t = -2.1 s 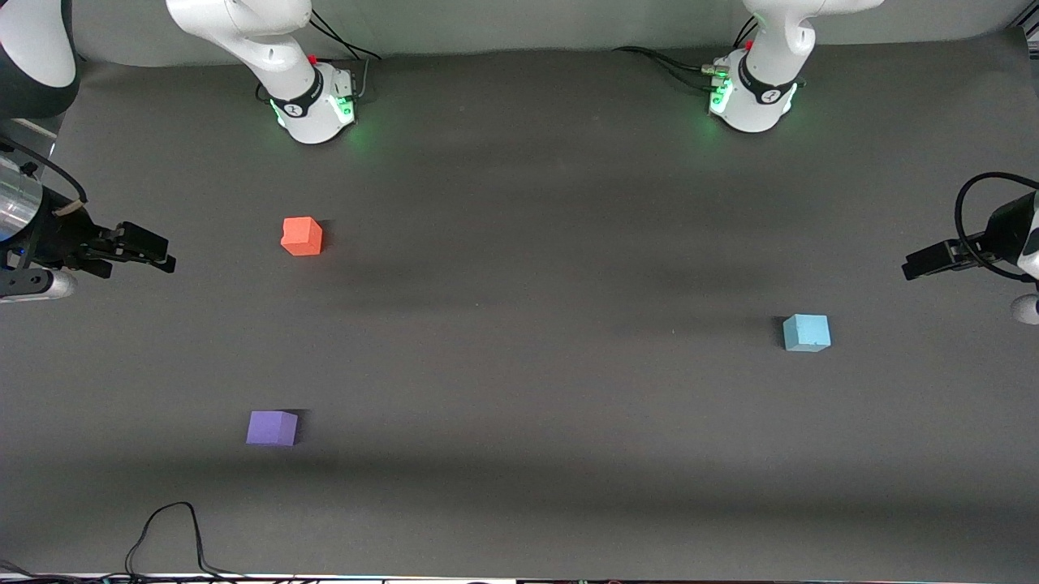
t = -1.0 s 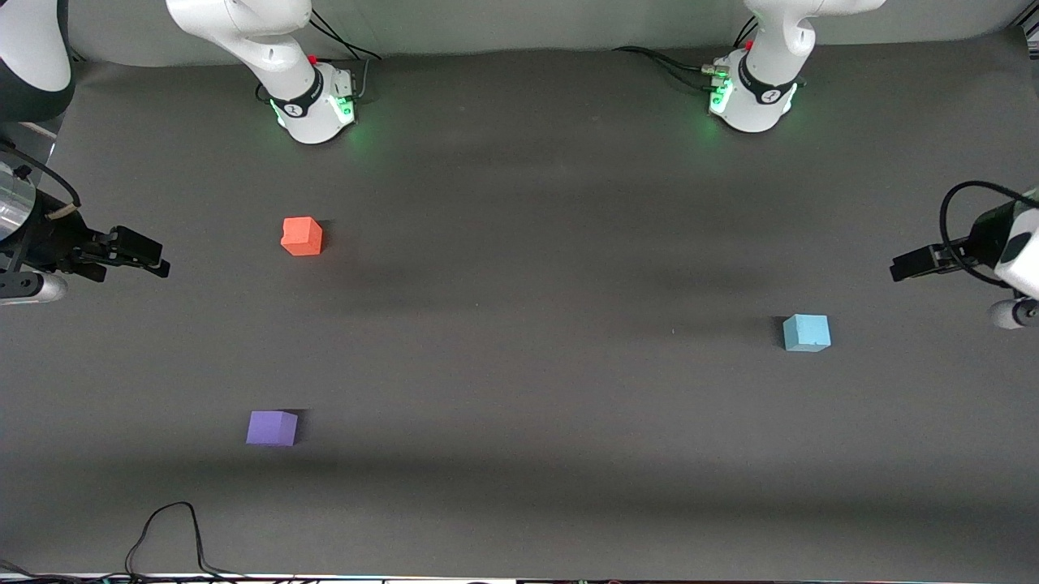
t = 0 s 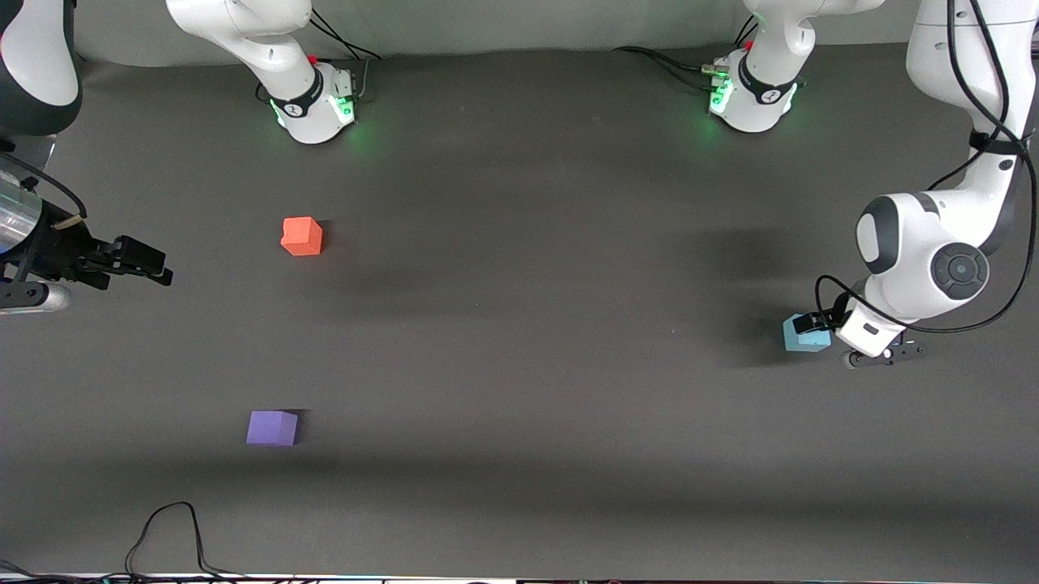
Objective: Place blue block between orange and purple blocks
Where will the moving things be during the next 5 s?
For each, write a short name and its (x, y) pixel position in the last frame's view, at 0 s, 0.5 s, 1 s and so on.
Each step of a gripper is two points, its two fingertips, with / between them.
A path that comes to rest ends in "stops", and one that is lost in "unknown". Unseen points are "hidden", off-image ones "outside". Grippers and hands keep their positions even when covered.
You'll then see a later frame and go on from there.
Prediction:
light blue block: (807, 333) (807, 333) (807, 333) (849, 310) (881, 287) (880, 267) (698, 282) hidden hidden hidden hidden
robot's left gripper: (800, 329)/(845, 321) (788, 332)/(831, 325) (787, 331)/(823, 325) (803, 327)/(829, 323) (893, 266)/(927, 261) (894, 251)/(933, 244) (663, 275)/(697, 261) (568, 291)/(598, 278) (538, 305)/(562, 295) (532, 310)/(559, 298) (562, 322)/(604, 302)
robot's right gripper: (110, 283)/(168, 280) (110, 284)/(168, 280) (111, 284)/(168, 281) (112, 284)/(169, 281) (112, 285)/(170, 281) (115, 286)/(171, 283) (102, 285)/(159, 283) (92, 277)/(150, 276) (106, 280)/(162, 278) (178, 310)/(230, 305) (262, 318)/(312, 307)

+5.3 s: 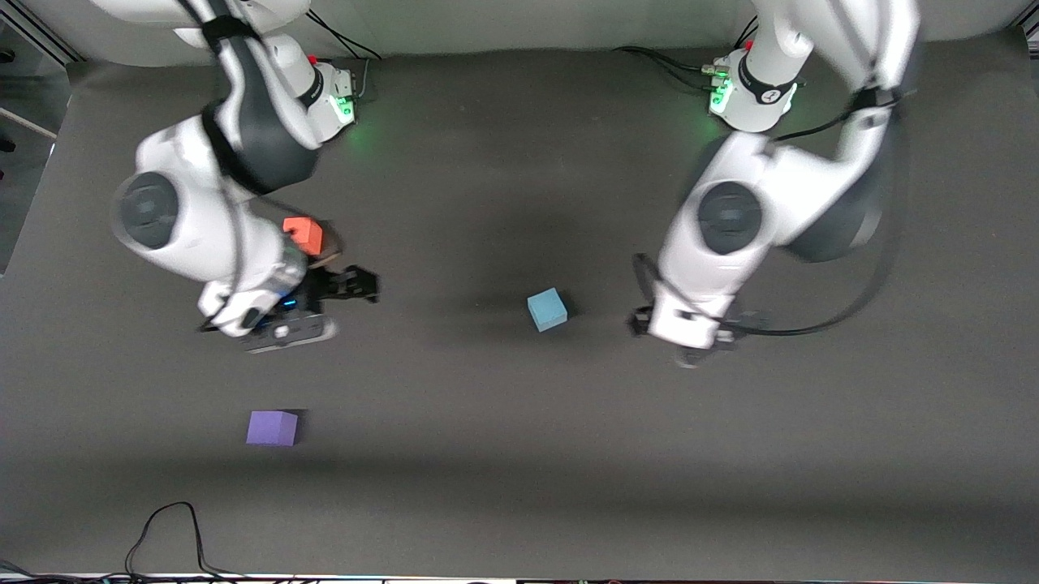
light blue block: (547, 308) (547, 308) (547, 308) (547, 308) (547, 308) (547, 308) (497, 342) (416, 345) (334, 345) (283, 343) (289, 336)
robot's left gripper: (645, 328)/(693, 304) (829, 333)/(886, 312) (872, 319)/(934, 304) (924, 310)/(990, 296) (914, 284)/(977, 269) (896, 285)/(953, 271) (908, 275)/(967, 260) (915, 274)/(978, 259) (919, 281)/(984, 265) (920, 280)/(985, 264) (937, 284)/(1004, 267)
robot's right gripper: (323, 307)/(373, 297) (446, 299)/(495, 286) (512, 311)/(555, 295) (516, 316)/(557, 301) (526, 317)/(566, 303) (535, 314)/(561, 305) (486, 338)/(513, 336) (353, 368)/(384, 370) (260, 358)/(290, 358) (269, 339)/(296, 339) (277, 330)/(303, 329)

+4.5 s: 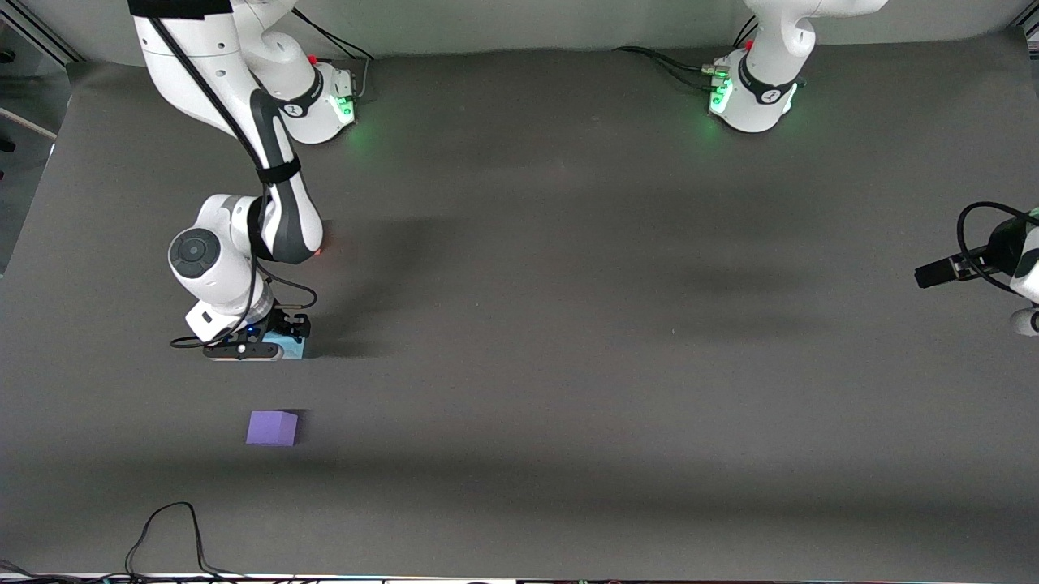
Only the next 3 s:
robot's right gripper: (270, 339)/(297, 339) (277, 330)/(303, 329) (268, 328)/(309, 326) (253, 337)/(295, 335) (175, 320)/(225, 317) (109, 257)/(165, 252) (99, 245)/(154, 246)

